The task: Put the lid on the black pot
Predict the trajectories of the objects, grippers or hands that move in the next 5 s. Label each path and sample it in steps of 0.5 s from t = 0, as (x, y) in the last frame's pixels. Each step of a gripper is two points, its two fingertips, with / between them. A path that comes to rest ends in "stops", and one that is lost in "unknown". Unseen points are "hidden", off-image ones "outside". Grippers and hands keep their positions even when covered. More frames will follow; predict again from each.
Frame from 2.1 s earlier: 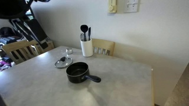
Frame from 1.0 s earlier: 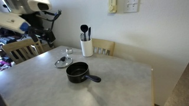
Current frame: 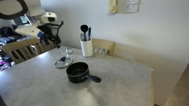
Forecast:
gripper: (59, 47)/(49, 45) (62, 52)/(53, 50) (59, 54)/(50, 52) (63, 56)/(52, 55) (63, 55)/(53, 55) (63, 55)/(57, 54) (68, 57)/(63, 55) (67, 57)/(61, 55) (67, 57)/(61, 55) (68, 58)/(62, 56) (66, 59)/(59, 58)

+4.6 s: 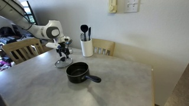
glass pot lid: (63, 62) (63, 62) (63, 62) (63, 62) (63, 62) (64, 61) (65, 56) (67, 52) (75, 55) (77, 59) (76, 62)
gripper: (68, 58)/(61, 57) (66, 60)/(59, 59) (67, 61)/(59, 60) (66, 62)/(61, 61) (64, 61)/(61, 61) (65, 60)/(62, 60) (63, 54)/(60, 54) (67, 49)/(63, 50) (77, 53)/(73, 54) (78, 58)/(74, 58) (78, 59)/(73, 59)

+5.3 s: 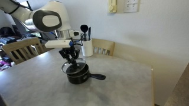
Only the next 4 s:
glass pot lid: (74, 66) (76, 68) (75, 66) (77, 66) (76, 69) (74, 70) stops
gripper: (75, 63)/(71, 63) (77, 66)/(72, 67) (77, 64)/(72, 65) (79, 64)/(74, 64) (78, 67)/(73, 67) (77, 68)/(72, 68) (76, 69)/(71, 69) (77, 59)/(67, 60) (68, 47)/(60, 47)

